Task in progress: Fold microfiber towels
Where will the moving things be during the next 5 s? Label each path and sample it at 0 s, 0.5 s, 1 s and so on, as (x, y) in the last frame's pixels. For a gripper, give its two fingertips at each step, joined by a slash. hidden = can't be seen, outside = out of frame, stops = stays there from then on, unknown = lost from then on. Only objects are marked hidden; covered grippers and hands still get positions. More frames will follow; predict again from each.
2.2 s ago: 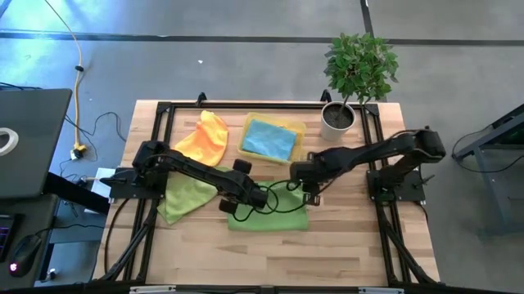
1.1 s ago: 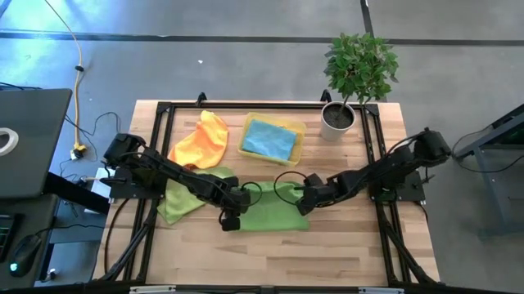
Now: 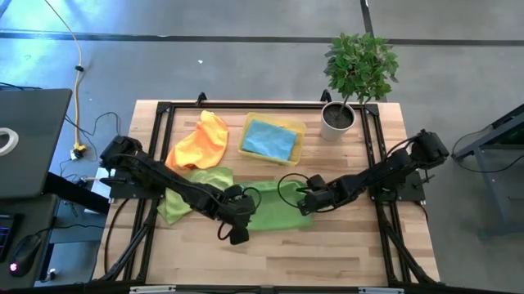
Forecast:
green microfiber towel: (272, 206) (281, 206) (289, 206) (293, 206) (295, 205) (304, 205) (315, 206) (315, 205) (307, 204) (301, 202) (301, 201)
robot's left gripper: (249, 216)/(250, 222) (253, 219)/(254, 225) (249, 212)/(249, 219) (248, 207)/(248, 213) (246, 205)/(245, 211) (241, 197)/(241, 204) (237, 189)/(237, 196) (235, 181)/(235, 188) (233, 176)/(233, 183) stops
robot's right gripper: (309, 201)/(310, 201) (316, 203)/(316, 203) (325, 201)/(327, 200) (313, 202)/(322, 199) (321, 201)/(324, 200) (340, 196)/(340, 196) (349, 193)/(349, 193) (325, 208)/(325, 208) (300, 205)/(300, 205) (293, 193)/(296, 192) (299, 194)/(305, 187)

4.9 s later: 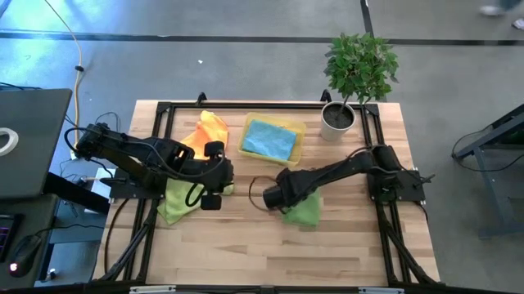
green microfiber towel: (301, 202) (300, 198) (300, 198) (300, 198) (300, 198) (300, 198) (300, 201) (296, 197) (292, 180) (292, 159) (291, 145)
robot's left gripper: (233, 176)/(233, 183) (239, 185)/(239, 192) (270, 212)/(268, 223) (290, 225)/(287, 236) (301, 218)/(299, 228) (298, 216)/(296, 226) (292, 217)/(291, 219) (291, 214)/(291, 215) (292, 176)/(292, 176) (297, 142)/(297, 142) (284, 127)/(284, 127)
robot's right gripper: (297, 194)/(303, 188) (312, 200)/(317, 193) (320, 219)/(324, 212) (321, 220)/(324, 213) (319, 220)/(323, 214) (316, 215)/(320, 209) (315, 214)/(319, 208) (314, 215)/(318, 209) (321, 229)/(324, 223) (322, 231)/(325, 225) (319, 226)/(322, 220)

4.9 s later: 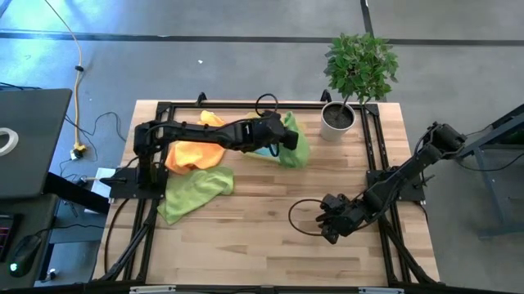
green microfiber towel: (292, 145) (288, 148) (280, 144) (273, 140) (266, 136) (264, 135) stops
robot's left gripper: (287, 128)/(287, 128) (278, 132)/(278, 132) (262, 130)/(263, 130) (256, 129)/(257, 130) (254, 123)/(255, 123) (256, 132)/(257, 133) (250, 120)/(254, 127) (245, 143)/(251, 151) (214, 174)/(219, 182) (220, 175)/(226, 182) (222, 182)/(228, 188)

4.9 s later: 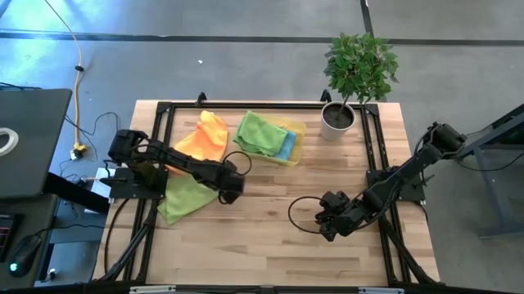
pale lime microfiber towel: (192, 193) (220, 204) (244, 209) (245, 210) (245, 210) (245, 210) (245, 210) (245, 210) (249, 210) (260, 210) (266, 214)
robot's left gripper: (218, 180)/(224, 186) (248, 200)/(253, 206) (274, 217)/(278, 224) (270, 214)/(272, 223) (232, 208)/(231, 218) (223, 209)/(221, 219) (213, 214)/(211, 225) (211, 205)/(210, 217) (226, 202)/(225, 214) (260, 206)/(257, 217) (278, 212)/(275, 222)
robot's right gripper: (316, 222)/(319, 216) (316, 222)/(319, 216) (316, 222)/(319, 216) (308, 222)/(311, 216) (287, 204)/(291, 201) (280, 212)/(285, 209) (281, 213)/(286, 210) (282, 217)/(283, 217) (285, 214)/(285, 214) (289, 215)/(289, 215) (298, 217)/(298, 217)

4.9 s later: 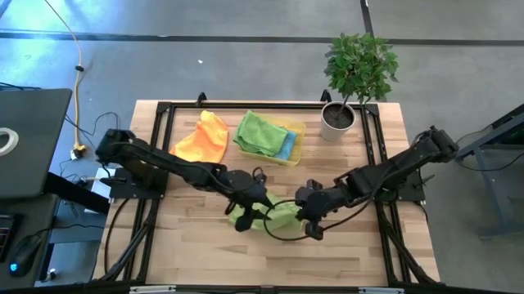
pale lime microfiber towel: (265, 213) (267, 216) (274, 224) (284, 225) (292, 222) (295, 222) (293, 222) (292, 223) (291, 224) (288, 220) (274, 209)
robot's left gripper: (274, 209)/(271, 220) (295, 215)/(292, 225) (289, 231)/(282, 240) (287, 233)/(281, 241) (300, 203)/(299, 214) (310, 197)/(308, 209) (303, 209)/(299, 220) (288, 224)/(283, 234) (286, 214)/(284, 224) (281, 215)/(281, 216) (249, 198)/(249, 198)
robot's right gripper: (296, 217)/(296, 217) (297, 228)/(297, 228) (295, 220)/(295, 220) (314, 206)/(314, 206) (318, 208)/(318, 208) (312, 206)/(312, 206) (308, 198)/(308, 198) stops

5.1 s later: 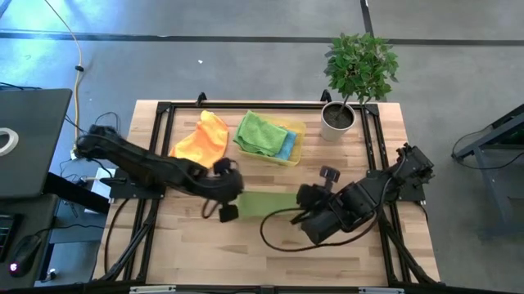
pale lime microfiber towel: (269, 206) (260, 170) (259, 177) (260, 195) (261, 213) (261, 215) (261, 213) (258, 211) (258, 211) (258, 211) (258, 216)
robot's left gripper: (244, 192)/(244, 192) (232, 148)/(232, 148) (224, 191)/(224, 191) (220, 245)/(220, 245) (232, 219)/(232, 219) (234, 201)/(234, 201) (232, 194)/(232, 194) (232, 189)/(232, 192) (220, 198)/(219, 204) (219, 205)/(218, 211) (218, 226)/(218, 232)
robot's right gripper: (305, 193)/(305, 193) (298, 156)/(298, 156) (295, 186)/(295, 186) (290, 249)/(290, 249) (293, 225)/(293, 225) (292, 209)/(292, 209) (291, 202)/(291, 202) (300, 201)/(303, 193) (296, 213)/(299, 207) (295, 219)/(300, 214) (298, 216)/(303, 210)

